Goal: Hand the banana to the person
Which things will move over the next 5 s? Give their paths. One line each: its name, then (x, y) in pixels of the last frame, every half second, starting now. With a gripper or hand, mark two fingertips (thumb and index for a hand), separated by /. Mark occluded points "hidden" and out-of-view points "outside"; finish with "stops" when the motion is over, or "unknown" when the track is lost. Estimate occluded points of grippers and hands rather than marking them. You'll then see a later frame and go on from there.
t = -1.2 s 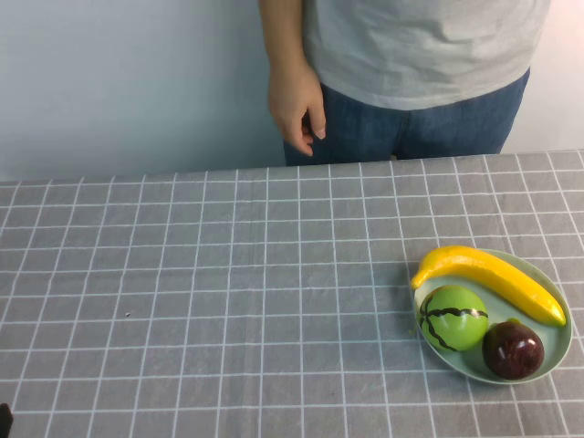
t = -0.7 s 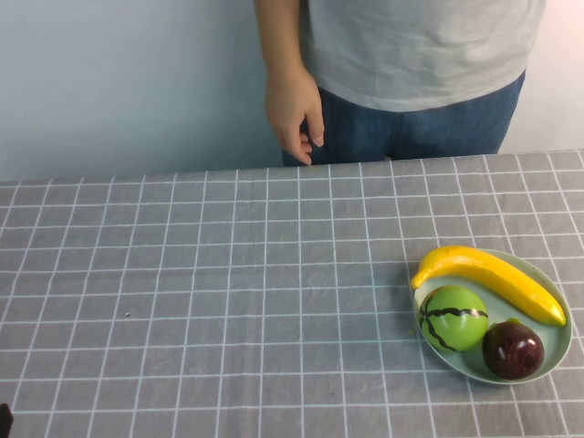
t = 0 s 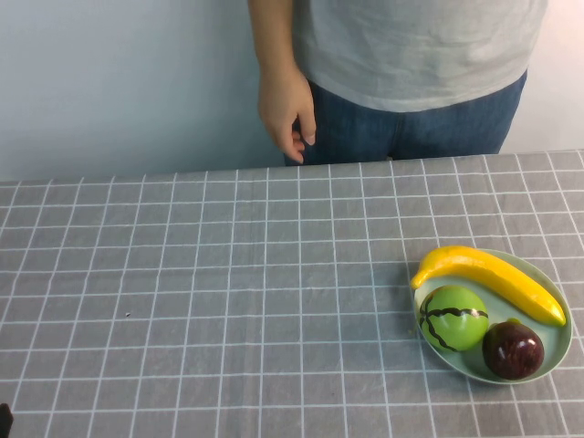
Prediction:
yellow banana: (491, 276) (491, 276) (491, 276) (491, 276) (491, 276) (492, 283) (494, 283) (476, 220) (404, 105) (359, 47) (351, 49)
person's hand: (311, 142)/(301, 162) (326, 142)/(317, 162) (317, 137)/(309, 155) (308, 132)/(301, 148) (298, 124)/(291, 136) (298, 121)/(292, 133) (303, 122)/(297, 135) (309, 128)/(302, 143) (321, 123)/(314, 138) (352, 72)/(336, 97) (367, 32)/(339, 90)
robot's right gripper: outside outside outside (536, 295)/(556, 281) (500, 276)/(524, 251) (494, 286)/(515, 261) (487, 287)/(509, 263) (494, 275)/(510, 259) outside (343, 14)/(373, 6) (338, 27)/(368, 18)

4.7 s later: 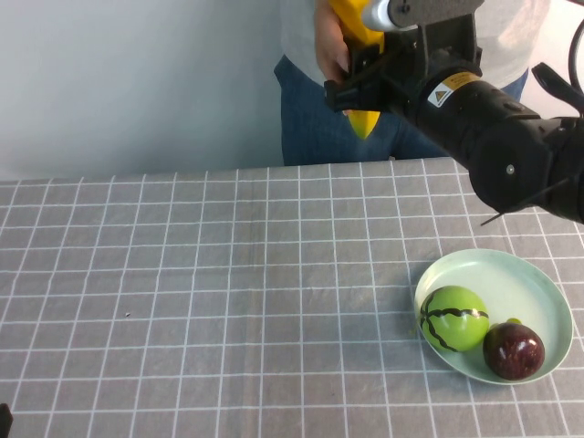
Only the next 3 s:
yellow banana: (357, 47) (338, 43) (304, 21) (336, 32) (345, 37) (345, 43) (346, 47)
person's hand: (369, 41)/(347, 73) (351, 24)/(328, 78) (300, 5)/(306, 11) (343, 22)/(345, 31) (349, 28)/(352, 36) (347, 37)/(350, 42) (347, 41)/(351, 46)
robot's right gripper: (341, 15)/(371, 6) (325, 52)/(370, 36) (399, 87)/(423, 77) (552, 192)/(552, 192) outside outside outside

